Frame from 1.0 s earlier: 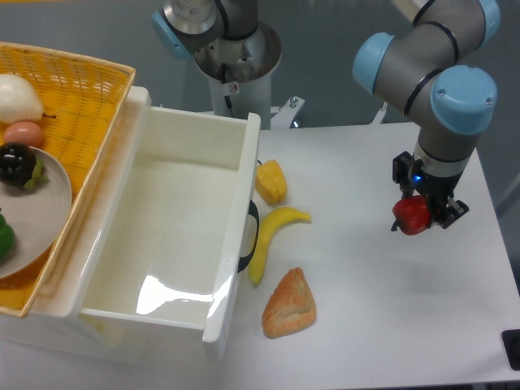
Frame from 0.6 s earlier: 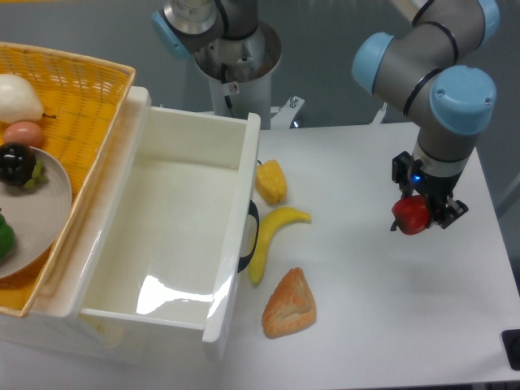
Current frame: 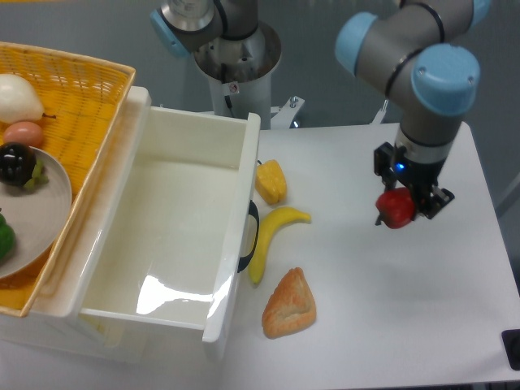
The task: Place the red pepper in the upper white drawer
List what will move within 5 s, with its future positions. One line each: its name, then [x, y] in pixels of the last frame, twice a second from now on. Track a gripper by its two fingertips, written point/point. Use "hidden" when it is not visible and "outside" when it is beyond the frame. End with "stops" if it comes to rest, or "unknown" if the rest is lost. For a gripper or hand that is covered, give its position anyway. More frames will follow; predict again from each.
red bell pepper: [396, 208] [353, 193] [314, 179] [252, 186] [201, 192] [190, 199] [185, 208] [177, 211] [175, 213] [178, 220] [183, 229]
gripper: [403, 210]/[397, 204] [359, 194]/[352, 188] [319, 179]/[312, 173] [250, 190]/[244, 183] [201, 197]/[198, 189] [193, 204]/[191, 195] [189, 215]/[186, 205] [180, 218]/[177, 206] [178, 223]/[175, 203] [180, 230]/[178, 204] [181, 233]/[178, 200]

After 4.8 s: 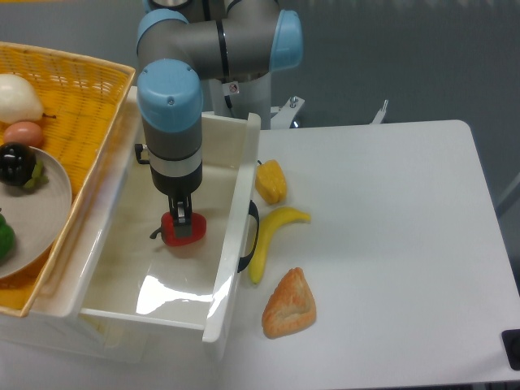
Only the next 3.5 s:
gripper: [182, 233]/[178, 201] [185, 232]/[180, 198] [209, 223]/[194, 186] [201, 220]/[161, 186] [242, 202]/[190, 177] [329, 178]/[272, 167] [379, 193]/[326, 182] [391, 211]/[345, 192]

